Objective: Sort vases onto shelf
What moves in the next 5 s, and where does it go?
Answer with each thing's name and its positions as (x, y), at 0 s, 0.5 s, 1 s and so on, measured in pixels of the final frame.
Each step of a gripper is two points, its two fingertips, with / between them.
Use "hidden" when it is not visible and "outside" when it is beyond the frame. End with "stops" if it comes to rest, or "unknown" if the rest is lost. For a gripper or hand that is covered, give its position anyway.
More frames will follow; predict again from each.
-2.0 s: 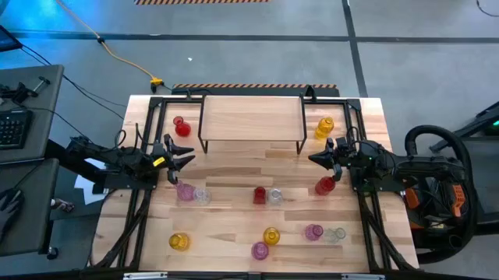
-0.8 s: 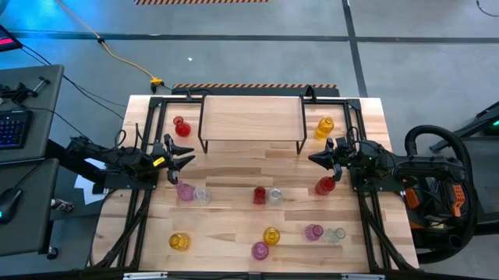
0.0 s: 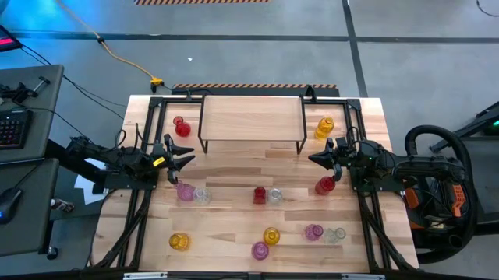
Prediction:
robot's right gripper: (308, 158)/(308, 158) (308, 158)/(308, 158) (308, 158)/(308, 158) (308, 157)/(308, 157) (308, 156)/(308, 156) (313, 148)/(313, 148) (317, 139)/(317, 139) (304, 149)/(303, 148) (291, 175)/(289, 168) (283, 191)/(282, 184) (273, 180)/(273, 171)

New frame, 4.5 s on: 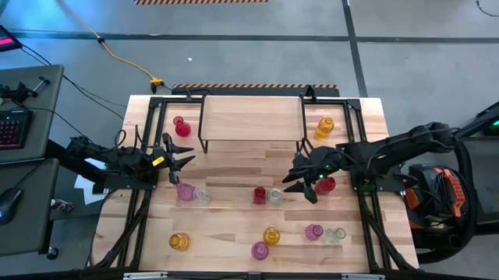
clear glass vase: (274, 197) (274, 197) (274, 197) (274, 197) (274, 197) (274, 197) hidden hidden (271, 198) (271, 196) (270, 174)
robot's left gripper: (194, 150)/(195, 156) (192, 148)/(193, 153) (181, 137)/(181, 143) (180, 138)/(180, 143) (184, 140)/(183, 145) stops
robot's right gripper: (283, 191)/(282, 184) (273, 180)/(273, 171) (277, 180)/(279, 172) (277, 187)/(280, 180) (277, 188)/(281, 182) (278, 194)/(282, 187) (275, 196)/(279, 189) (276, 194)/(280, 190) (278, 192)/(278, 192) (283, 188)/(283, 188) (280, 168)/(280, 168)

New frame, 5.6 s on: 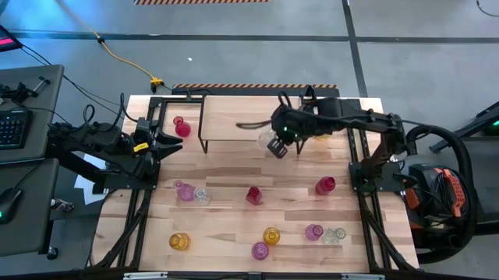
clear glass vase: (267, 138) (280, 110) (290, 96) (293, 97) (290, 103) stops
robot's right gripper: (278, 132)/(279, 132) (288, 104)/(288, 104) (298, 89)/(298, 89) (299, 96)/(299, 96) (295, 97)/(295, 97) (292, 98)/(292, 98) stops

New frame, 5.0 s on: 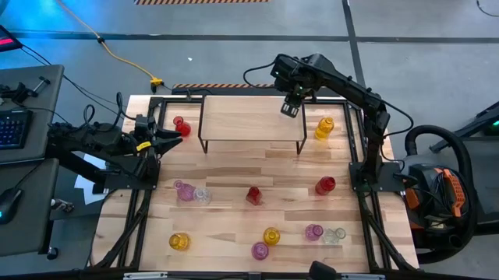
robot's left gripper: (183, 134)/(184, 139) (183, 134)/(184, 139) (183, 134)/(184, 139) (183, 134)/(184, 139) (183, 134)/(184, 139) (183, 134)/(184, 139) (183, 136)/(184, 141) (183, 135)/(184, 141) (188, 137)/(190, 142) (196, 143)/(197, 148) (200, 150)/(201, 155)
robot's right gripper: (291, 101)/(294, 96) (290, 101)/(293, 96) (292, 98)/(294, 93) (290, 93)/(293, 88) (289, 91)/(292, 86) (278, 108)/(282, 103) (270, 131)/(274, 126) (264, 142)/(266, 136) (255, 140)/(257, 134) (255, 142)/(257, 136) (255, 155)/(257, 148)

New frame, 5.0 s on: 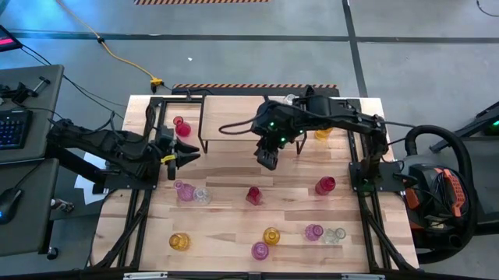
square red glass vase: (254, 196) (254, 196) (254, 196) (254, 196) (254, 196) (254, 196) (254, 196) (254, 197) (255, 198) (257, 194) (260, 175)
robot's right gripper: (255, 155)/(257, 148) (257, 176)/(260, 167) (256, 183)/(261, 175) (256, 189)/(260, 181) (258, 191)/(262, 182) (256, 193)/(260, 185) (255, 193)/(258, 186) (256, 195)/(260, 188) (259, 194)/(259, 193) (261, 192)/(261, 192) (265, 174)/(265, 174)

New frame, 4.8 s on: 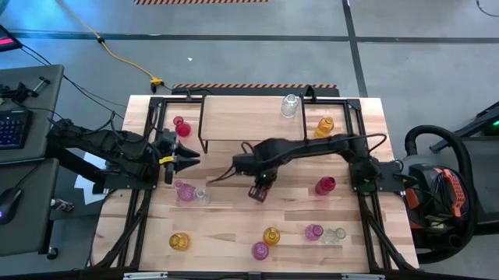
square red glass vase: (260, 189) (261, 155) (261, 120) (263, 94) (267, 82) (268, 91) (269, 101) (269, 107) stops
robot's left gripper: (200, 155)/(200, 161) (200, 150)/(201, 155) (199, 145)/(201, 149) (200, 143)/(202, 148) (203, 145)/(205, 149) stops
robot's right gripper: (264, 184)/(264, 184) (266, 153)/(266, 153) (268, 119)/(268, 119) (277, 83)/(277, 83) (277, 80)/(277, 79) (276, 95)/(276, 95) (277, 99)/(277, 99) (276, 102)/(276, 102) (275, 101)/(275, 100) (275, 99)/(275, 98) (271, 101)/(272, 100)

